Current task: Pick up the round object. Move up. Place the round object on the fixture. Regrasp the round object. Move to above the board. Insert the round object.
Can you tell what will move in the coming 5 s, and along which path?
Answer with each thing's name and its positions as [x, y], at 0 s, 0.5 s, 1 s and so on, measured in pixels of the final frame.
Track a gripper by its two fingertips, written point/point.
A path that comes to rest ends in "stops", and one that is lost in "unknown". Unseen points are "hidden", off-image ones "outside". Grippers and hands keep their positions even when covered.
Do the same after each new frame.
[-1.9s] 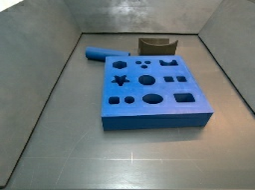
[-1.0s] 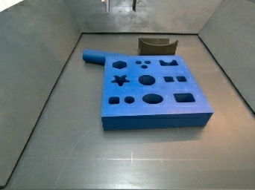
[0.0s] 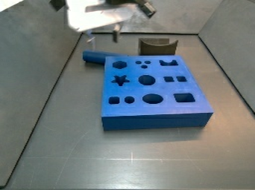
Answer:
blue cylinder peg: [106, 58] [106, 58] [106, 58] [106, 58] [103, 61] [102, 59] [103, 55] [103, 45] [104, 35] [102, 19] [102, 8]
blue board with shaped holes: [153, 90] [153, 90] [153, 90] [153, 90] [154, 99] stops
gripper: [116, 43]/[96, 50] [110, 52]/[91, 60] [105, 58]/[87, 66] [103, 58]/[85, 66] [99, 60]/[91, 64] [98, 60]/[90, 64] [98, 55]/[90, 59] [97, 43]/[88, 47] [96, 34]/[87, 37] [94, 20]/[85, 23] [94, 7]/[84, 10]

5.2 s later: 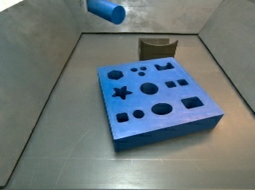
blue cylinder peg: [105, 9] [113, 14] [123, 18] [136, 10] [146, 1] [153, 1] [159, 3] [162, 15] [161, 34] [161, 38] [161, 38]
gripper: [100, 9]/[88, 12] [115, 13]/[102, 15] [129, 16]/[116, 17] [141, 9]/[129, 10] [149, 3]/[138, 3] [158, 3]/[147, 2] [165, 6]/[153, 6] [163, 28]/[152, 28] [162, 45]/[152, 45] [171, 37]/[148, 37] [175, 18]/[150, 19]

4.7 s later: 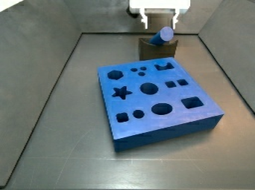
gripper: [172, 31]/[149, 31] [177, 15]/[152, 14] outside outside outside outside outside outside outside [179, 7]/[151, 7] [175, 29]/[149, 29]

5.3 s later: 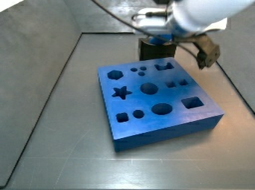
blue cylinder peg: [161, 37] [166, 25] [173, 8] hidden hidden [143, 2] [130, 7] [137, 19] [143, 31] [147, 42] [150, 53]
gripper: [174, 38]/[149, 38] [172, 27]/[161, 27] [181, 3]/[169, 3] outside outside outside outside outside outside [160, 23]/[138, 24] [166, 38]/[146, 39]

